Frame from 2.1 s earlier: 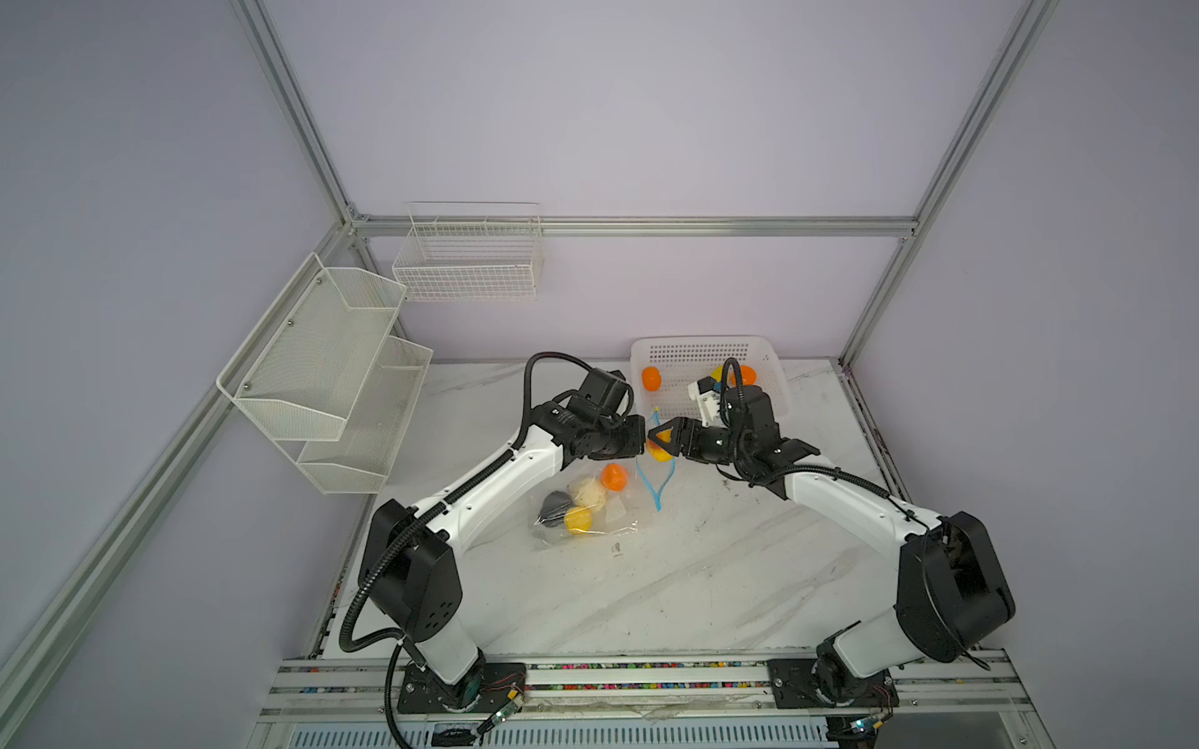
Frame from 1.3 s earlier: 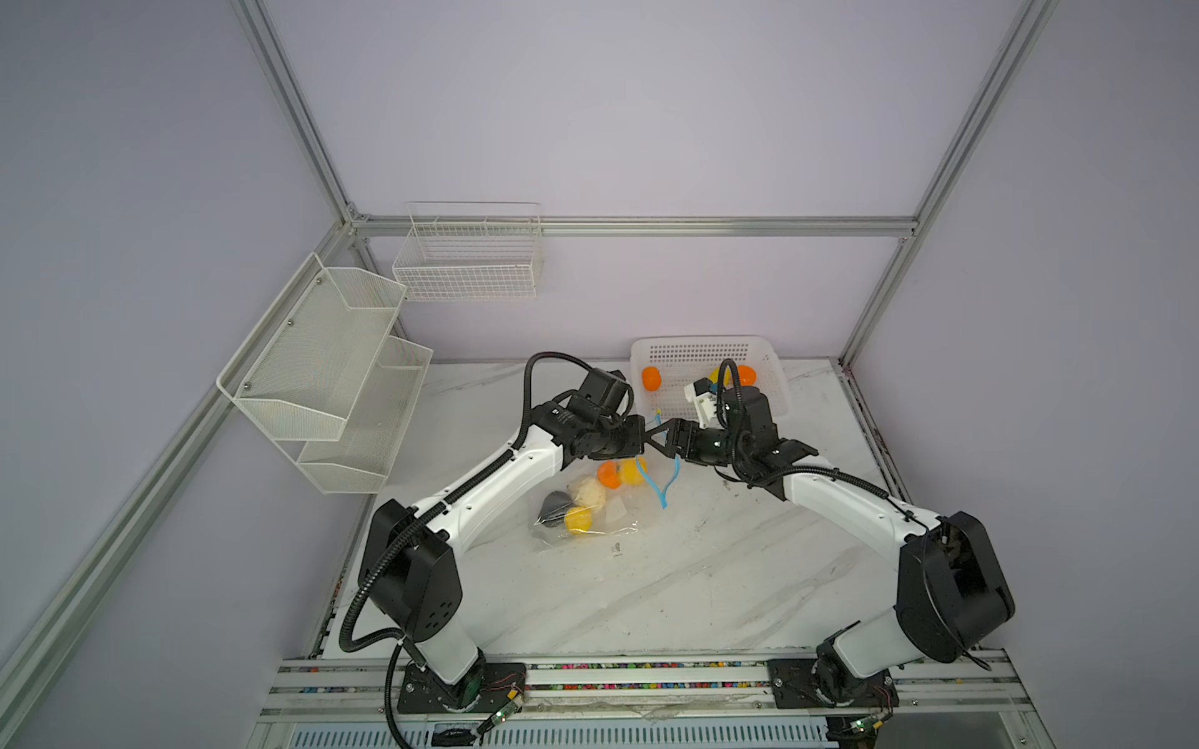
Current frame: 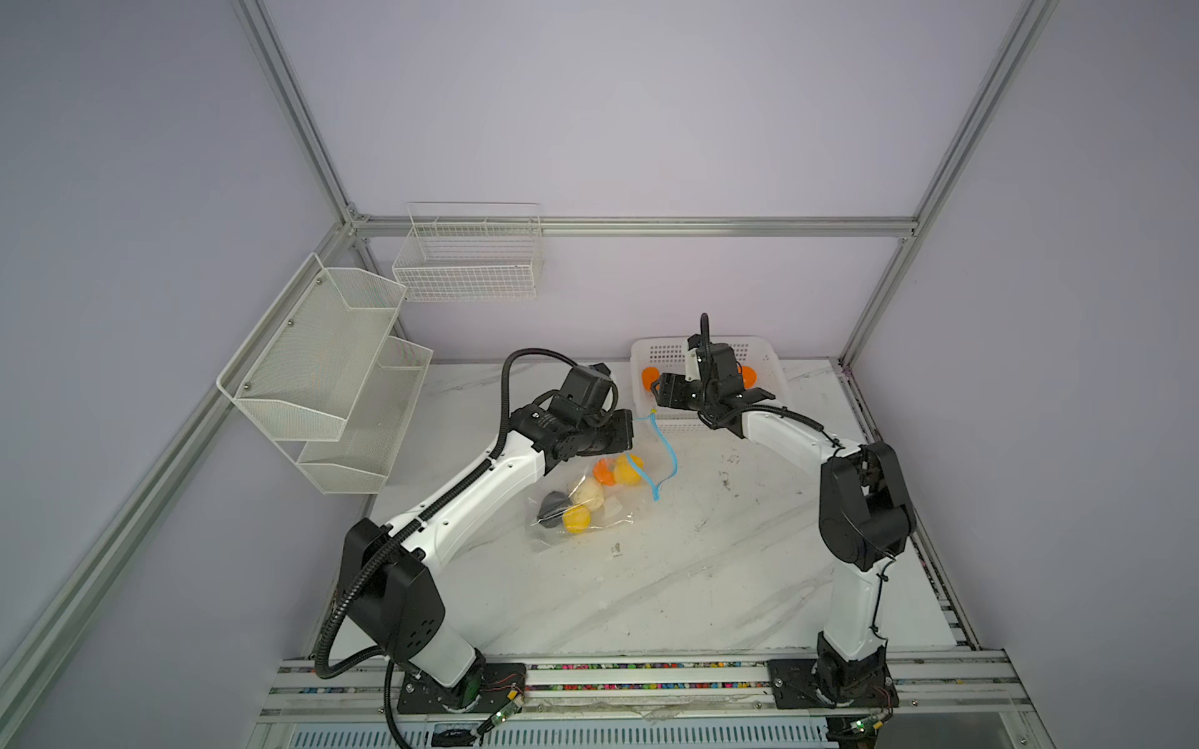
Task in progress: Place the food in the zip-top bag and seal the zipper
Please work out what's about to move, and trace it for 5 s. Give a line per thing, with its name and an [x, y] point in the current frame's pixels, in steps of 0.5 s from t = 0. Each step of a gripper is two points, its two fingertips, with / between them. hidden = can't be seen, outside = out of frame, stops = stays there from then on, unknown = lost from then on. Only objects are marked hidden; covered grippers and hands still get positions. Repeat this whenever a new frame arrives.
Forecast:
oval orange food piece: [652, 378] [652, 378] [652, 378] [652, 378] [653, 377] [654, 376] [655, 376] [660, 372] [668, 367] [676, 363] [675, 383]
robot's right gripper: [653, 385]/[679, 388] [652, 386]/[677, 388] [647, 372]/[671, 374] [642, 374]/[665, 376] [645, 371]/[664, 374] [645, 371]/[666, 374] [646, 371]/[665, 374] [654, 368]/[674, 371] [658, 364]/[679, 367] [667, 359]/[688, 363] [672, 373]/[691, 378]

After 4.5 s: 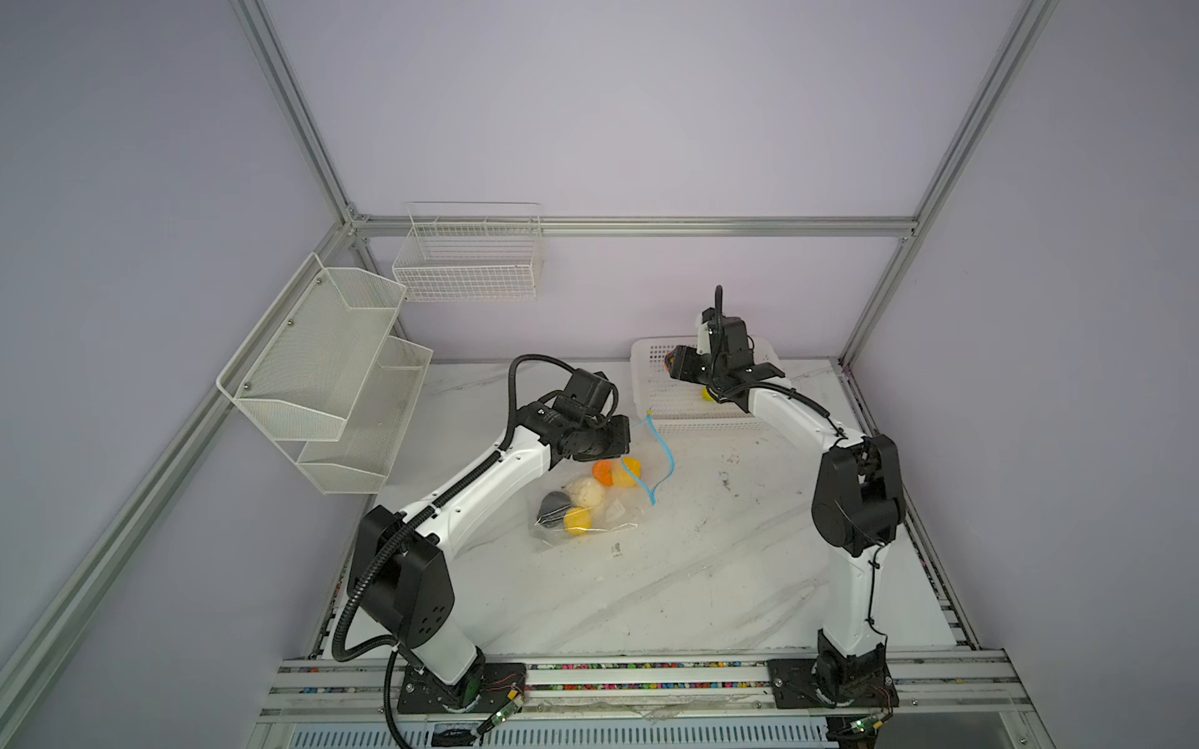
oval orange food piece: [676, 363] [675, 383] [672, 405] [657, 435] [644, 461] [644, 469] [637, 477] [640, 477] [643, 477] [643, 469] [635, 467]
robot's right gripper: [667, 359]/[688, 363] [672, 373]/[691, 378] [663, 403]/[683, 407] [645, 440]/[664, 441] [634, 459]/[653, 459] [633, 468]/[652, 468] [629, 474]/[651, 473] [638, 455]/[663, 452] [673, 458]/[697, 464] [660, 469]/[673, 475] [660, 469]/[666, 472]

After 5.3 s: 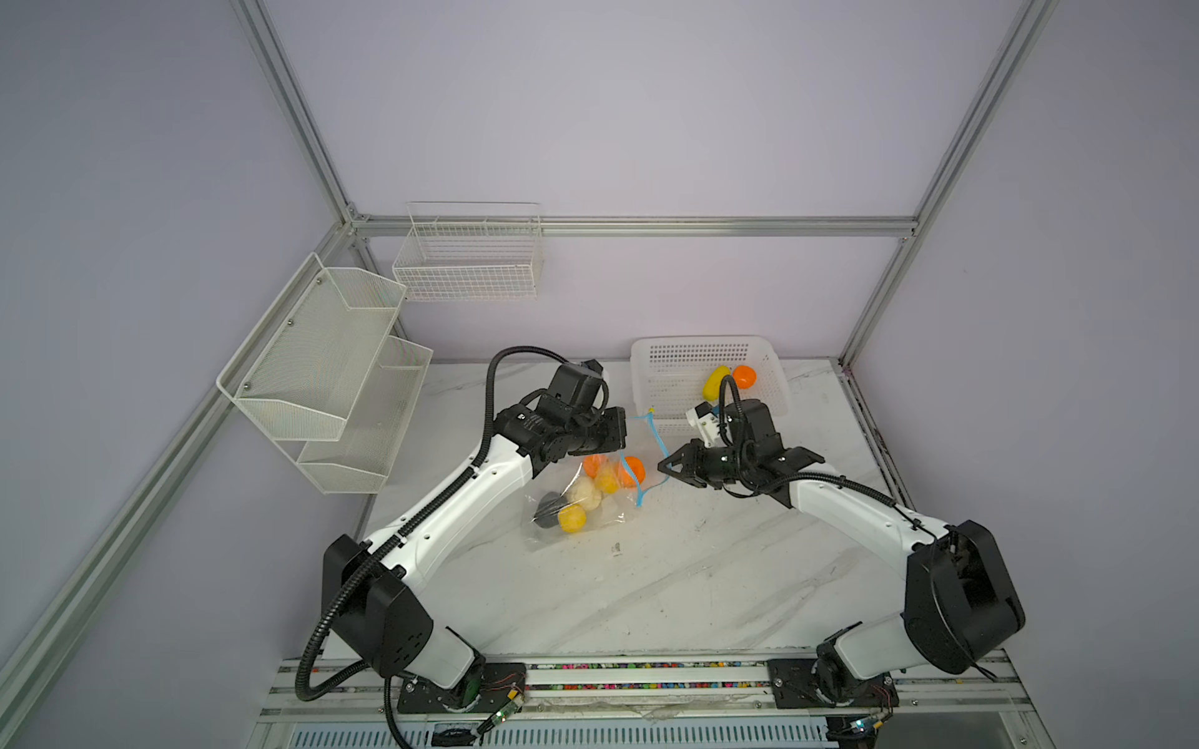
clear zip-top bag with blue zipper: [598, 485] [592, 474] [592, 470] [597, 469] [594, 468] [585, 468] [598, 472] [610, 476] [618, 479] [626, 483] [628, 484]
yellow peach: [611, 479] [595, 479] [591, 479] [592, 485] [589, 499] [583, 515] [593, 517] [603, 519] [611, 521] [620, 524] [622, 525]
small orange tangerine: [596, 466] [586, 464] [586, 464] [592, 473] [580, 486] [556, 496] [567, 506] [574, 513] [582, 511] [596, 511] [599, 511]
yellow lemon: [571, 519] [565, 519] [570, 524] [583, 531] [583, 536] [573, 539] [579, 539] [582, 539] [586, 539] [594, 539] [597, 539]
dark avocado: [551, 509] [549, 509] [559, 512] [578, 514] [579, 516] [566, 519] [572, 521] [576, 522] [578, 520] stops
cream round food piece: [583, 494] [575, 492] [578, 491] [588, 493] [586, 492] [577, 489] [589, 492] [598, 496] [603, 495] stops
oval orange food piece: [629, 470] [612, 463] [607, 460] [604, 460] [594, 459] [583, 455] [595, 460] [607, 465] [615, 469] [624, 474] [626, 475]
robot's left gripper: [625, 433]/[625, 433] [613, 422]/[613, 422] [599, 418]/[600, 418] [589, 416]/[589, 416] [579, 415]/[580, 415] [577, 414]/[577, 414] [598, 419]/[598, 419] [614, 425]/[615, 425] [632, 429]/[633, 429] [641, 436]/[641, 436] [643, 437]/[644, 437]
robot's right gripper: [658, 467]/[662, 469] [639, 443]/[642, 444] [627, 432]/[630, 433] [614, 428]/[617, 429] [603, 425]/[606, 426] [602, 430]/[606, 431] [610, 445]/[614, 446] [644, 424]/[656, 427] [688, 395]/[706, 397] [697, 383]/[717, 385] [713, 374]/[731, 378]

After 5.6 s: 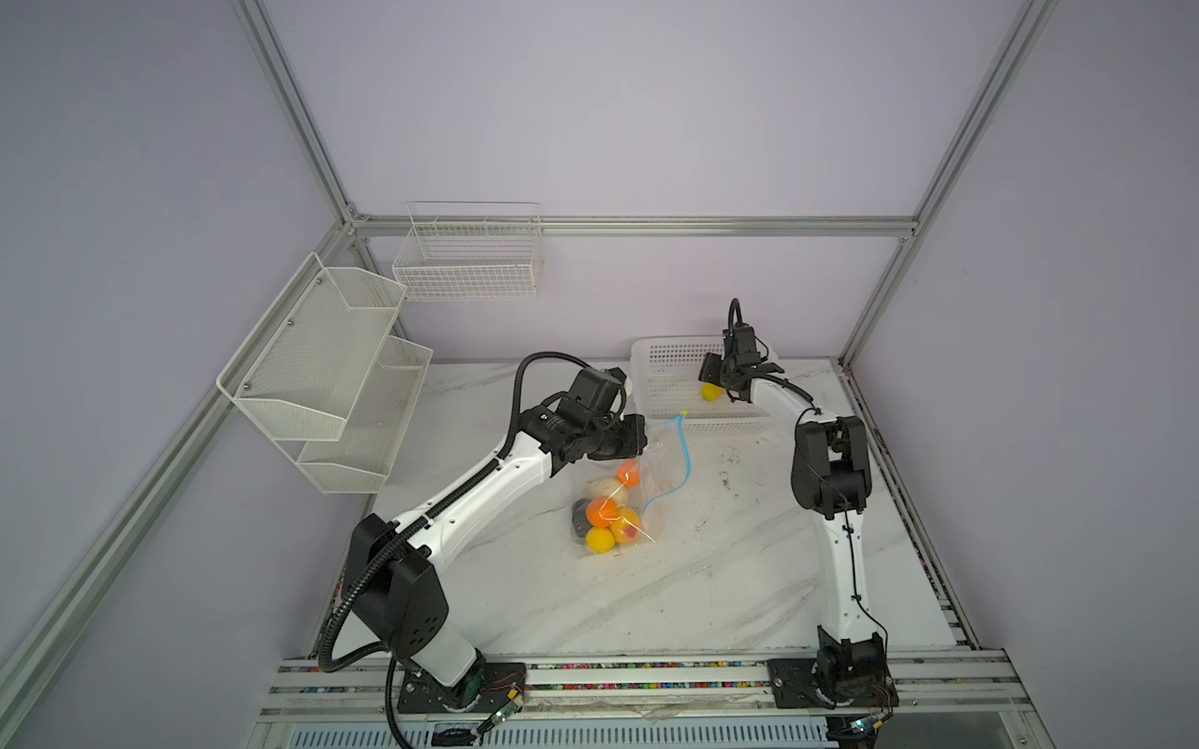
large round orange: hidden hidden hidden [744, 382] [742, 382] [740, 382] [740, 382] [740, 381] [741, 377] [737, 377] [712, 391]
robot's right gripper: [704, 366]/[727, 373] [703, 373]/[727, 380] [700, 372]/[724, 379] [723, 360]/[750, 367] [732, 369]/[759, 374] [731, 374]/[756, 379] [731, 374]/[754, 379] [731, 371]/[753, 375] [736, 366]/[758, 372] [725, 366]/[747, 373] [702, 381]/[725, 387]

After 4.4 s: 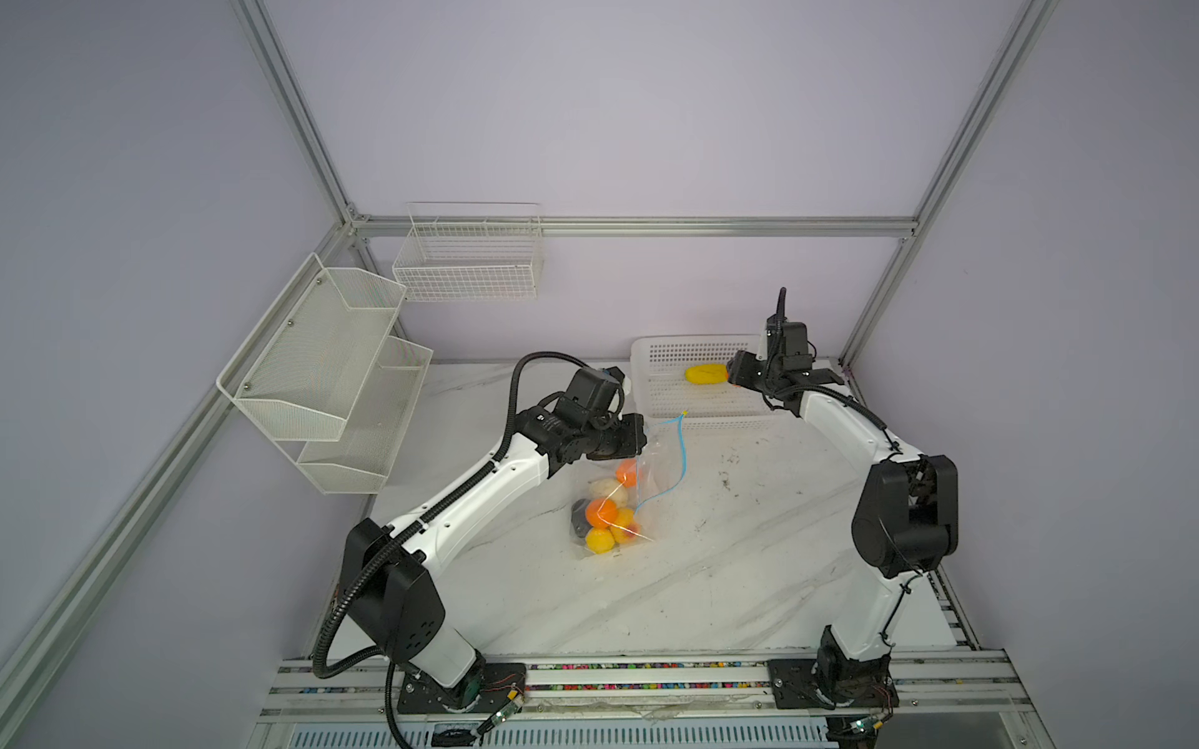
large round orange: [742, 374] [717, 388] [692, 408] [673, 427] [667, 439] [663, 445] [662, 458] [659, 468] stops
robot's right gripper: [729, 365]/[752, 372] [706, 380]/[729, 385] [683, 400]/[703, 406] [664, 421]/[683, 426] [654, 432]/[673, 436] [652, 437]/[671, 441] [650, 437]/[673, 441] [651, 436]/[675, 441] [670, 395]/[699, 397] [696, 382]/[724, 385] [699, 368]/[726, 367]

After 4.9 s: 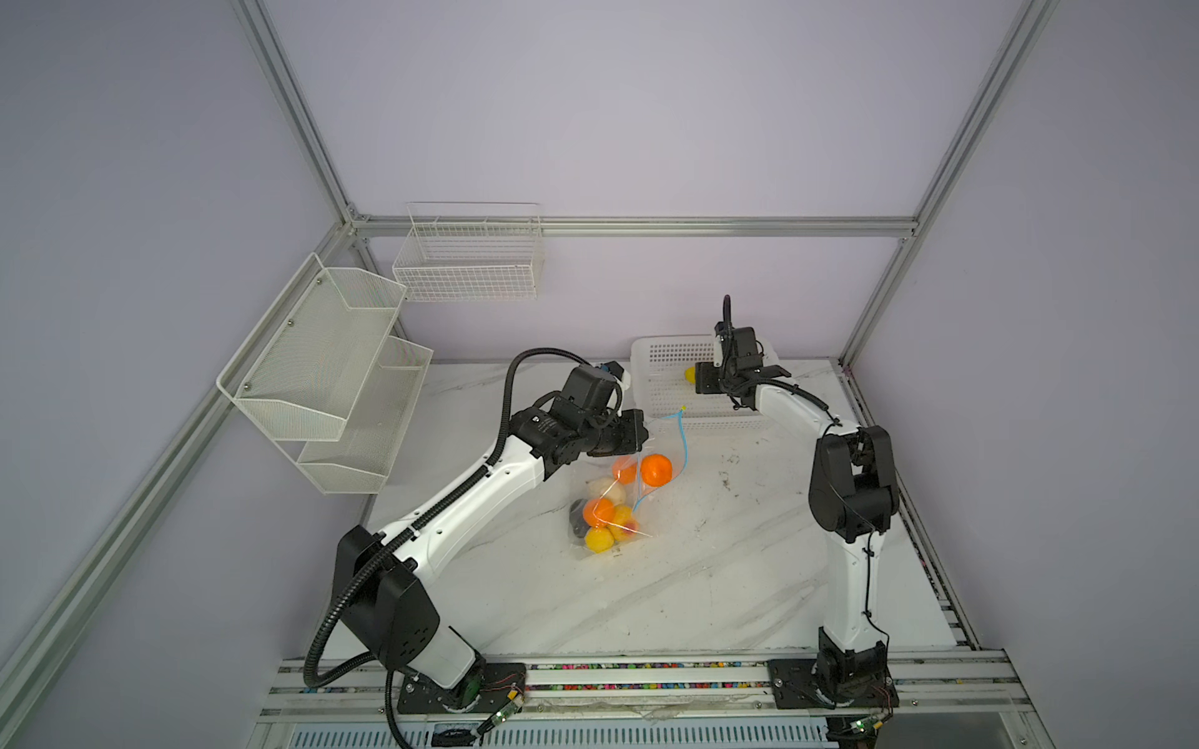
robot's right gripper: [698, 375]/[725, 374] [699, 363]/[725, 361] [693, 360]/[721, 359] [693, 361]/[720, 361] [693, 375]/[719, 377] [693, 362]/[722, 361] [686, 384]/[712, 382] [689, 383]/[708, 382] [688, 382]/[703, 382] [687, 368]/[702, 368] [690, 353]/[707, 356]

